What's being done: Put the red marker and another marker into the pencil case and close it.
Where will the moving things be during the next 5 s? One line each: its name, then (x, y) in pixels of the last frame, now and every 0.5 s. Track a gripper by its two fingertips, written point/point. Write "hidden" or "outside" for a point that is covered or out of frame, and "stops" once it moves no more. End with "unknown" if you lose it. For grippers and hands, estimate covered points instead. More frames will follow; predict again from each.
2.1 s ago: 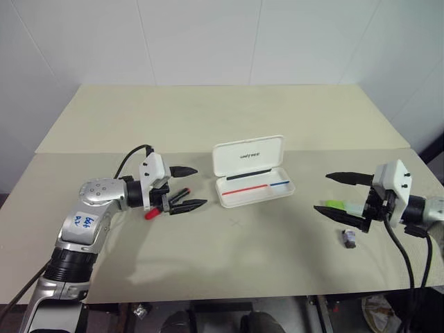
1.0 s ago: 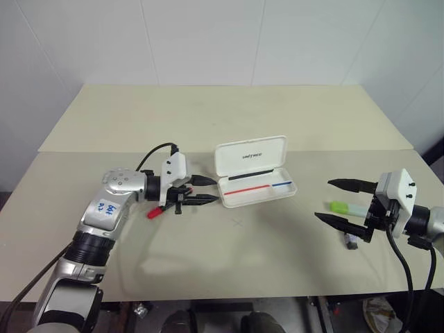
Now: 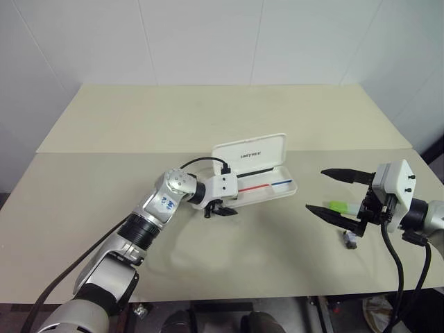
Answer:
white pencil case: (254, 171) (255, 174) (259, 181) (263, 192) (261, 197) stops
red-capped black marker: hidden hidden hidden (169, 203) (169, 203) (169, 203) (169, 203) (169, 203) (170, 204) (175, 207) (189, 207)
left gripper: (237, 198)/(239, 213) (238, 204)/(239, 210) (237, 212)/(238, 218) (240, 223)/(241, 230) (242, 225)/(243, 234) (241, 216)/(241, 234) (197, 189)/(202, 220) (161, 186)/(172, 209) (167, 197)/(175, 214) (174, 204)/(178, 211) (188, 204)/(191, 212)
right gripper: (321, 172)/(305, 206) (322, 167)/(306, 202) (323, 170)/(307, 204) (322, 176)/(307, 209) (321, 177)/(305, 210) (316, 173)/(302, 206) (298, 171)/(287, 205) (283, 165)/(276, 203) (281, 168)/(274, 206) (285, 165)/(277, 202) (290, 165)/(281, 200)

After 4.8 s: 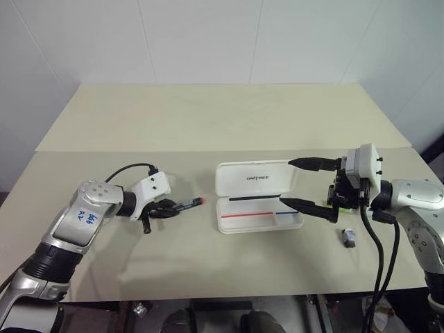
white pencil case: (260, 198) (260, 198) (260, 198) (260, 198) (261, 194) (261, 194) (262, 194) (258, 193) (253, 192) stops
red-capped black marker: (178, 207) (207, 207) (227, 208) (248, 210) (254, 206) (252, 205) (253, 205) (249, 204) (244, 203) stops
green highlighter: (354, 208) (354, 208) (354, 208) (354, 208) (354, 208) (354, 208) (354, 208) (351, 206) (345, 202) (341, 207) (339, 198)
small purple and black eraser: (350, 239) (350, 239) (350, 239) (350, 239) (350, 239) (350, 239) (350, 239) (347, 236) (342, 231) stops
left gripper: (176, 205)/(180, 212) (205, 203)/(207, 212) (225, 204)/(227, 213) (245, 206)/(247, 214) (252, 203)/(254, 211) (256, 196)/(260, 220) (247, 184)/(246, 218) (229, 176)/(224, 213) (218, 173)/(213, 211) (216, 175)/(212, 214) (213, 173)/(209, 211)
right gripper: (288, 162)/(279, 199) (293, 168)/(283, 203) (306, 174)/(292, 208) (319, 180)/(301, 213) (321, 180)/(301, 213) (318, 179)/(298, 212) (325, 189)/(312, 222) (354, 196)/(347, 224) (352, 195)/(348, 220) (335, 199)/(333, 213) (331, 190)/(329, 201)

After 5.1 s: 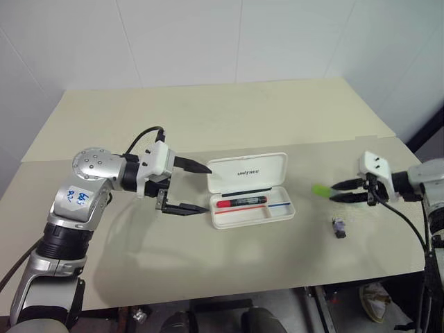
green highlighter: (338, 196) (289, 205) (244, 216) (243, 215) (242, 216) (243, 216) (247, 216) stops
left gripper: (212, 172)/(209, 210) (207, 184)/(204, 219) (196, 198)/(192, 230) (194, 203)/(191, 237) (192, 201)/(191, 235) (199, 196)/(197, 230) (223, 201)/(217, 238) (233, 208)/(227, 246) stops
right gripper: (331, 187)/(329, 198) (278, 196)/(280, 211) (232, 208)/(234, 223) (232, 207)/(235, 221) (229, 205)/(234, 222) (228, 180)/(234, 214) (328, 201)/(324, 232) (367, 215)/(351, 233) (342, 223)/(334, 225) (342, 226)/(333, 231) (347, 228)/(343, 233)

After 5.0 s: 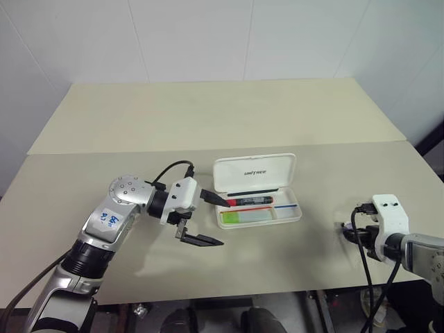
white pencil case: (255, 191) (255, 191) (255, 191) (255, 191) (255, 191) (255, 191) (255, 191) (255, 191) (256, 191) (257, 194) (259, 200)
small purple and black eraser: (348, 230) (345, 211) (304, 201) (284, 209) (287, 212) (287, 212) (287, 212) (287, 212) (287, 212) (287, 212) hidden
left gripper: (230, 206)/(224, 243) (228, 203)/(222, 241) (217, 200)/(212, 237) (199, 200)/(198, 235) (199, 199)/(199, 234) (203, 186)/(203, 221) (195, 173)/(198, 205) (193, 189)/(193, 193) (202, 178)/(202, 180) (223, 175)/(223, 178) (232, 191)/(233, 194)
right gripper: (347, 228)/(343, 233) (348, 210)/(343, 215) (305, 197)/(304, 205) (286, 204)/(287, 212) (282, 189)/(290, 216) (285, 176)/(289, 210) (325, 180)/(321, 214) (330, 171)/(325, 207) (330, 168)/(322, 203) (327, 168)/(317, 202) (323, 171)/(311, 205)

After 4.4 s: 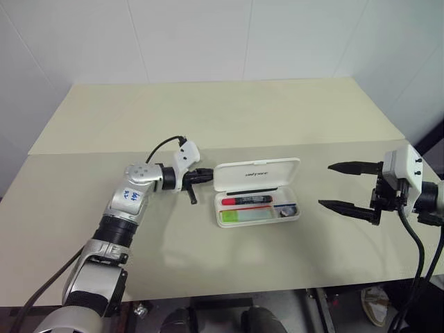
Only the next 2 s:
white pencil case: (257, 193) (259, 198) (260, 204) stops
left gripper: (221, 172)/(221, 175) (230, 188)/(231, 191) (240, 204)/(241, 207) (237, 203)/(239, 207) (202, 160)/(205, 169)
right gripper: (327, 167)/(318, 201) (323, 171)/(312, 204) (319, 174)/(307, 207) (317, 175)/(304, 207) (321, 173)/(308, 205)

